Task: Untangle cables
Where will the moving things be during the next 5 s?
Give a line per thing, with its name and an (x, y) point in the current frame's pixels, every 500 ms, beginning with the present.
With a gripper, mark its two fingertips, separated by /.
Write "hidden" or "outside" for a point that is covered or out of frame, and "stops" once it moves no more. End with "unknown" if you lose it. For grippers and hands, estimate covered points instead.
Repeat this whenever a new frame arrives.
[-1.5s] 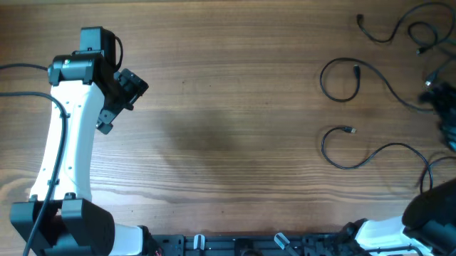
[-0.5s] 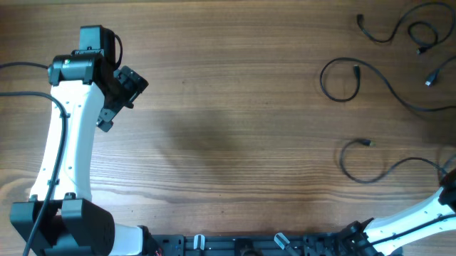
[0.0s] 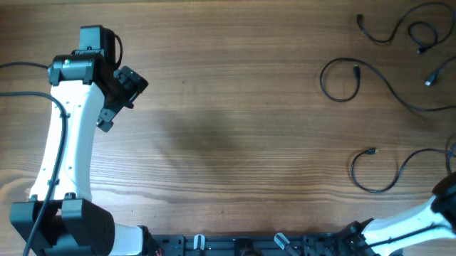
black USB cable: (409, 166) (409, 166) (409, 166) (409, 168) (408, 165) (405, 154) (403, 146) (403, 146) (403, 146) (406, 145) (408, 144)
robot's right gripper: outside (366, 127)/(389, 156) (336, 145)/(352, 161) (346, 140)/(346, 140) (345, 148)/(370, 166) (349, 126)/(350, 126) (384, 86)/(409, 112) outside outside outside outside

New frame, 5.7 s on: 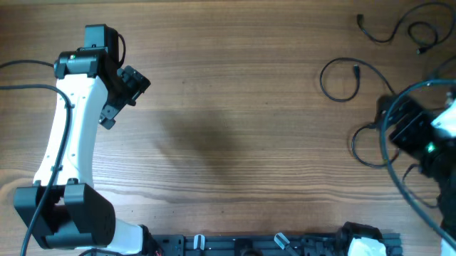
robot's left gripper: (114, 119)/(140, 92) (114, 119)/(140, 92) (114, 119)/(140, 92) (114, 119)/(140, 91) (114, 119)/(140, 92) (114, 119)/(140, 92) (114, 119)/(140, 92) (114, 119)/(140, 92) (114, 119)/(140, 92) (107, 134)/(138, 111) (127, 135)/(166, 141)
robot's right gripper: (382, 98)/(417, 122) (364, 126)/(402, 150) (338, 120)/(378, 124) (321, 131)/(361, 119) (329, 127)/(369, 121) (324, 132)/(362, 128) (331, 131)/(371, 129) stops

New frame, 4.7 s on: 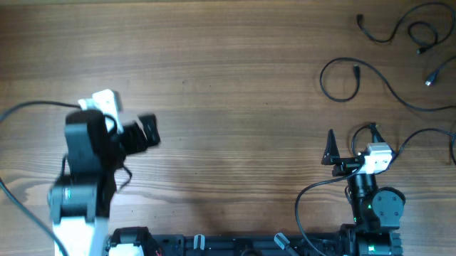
robot's left gripper: (116, 126)/(153, 117) (128, 134)/(168, 142) (128, 133)/(165, 138) (123, 135)/(159, 136) (113, 137)/(151, 135) stops

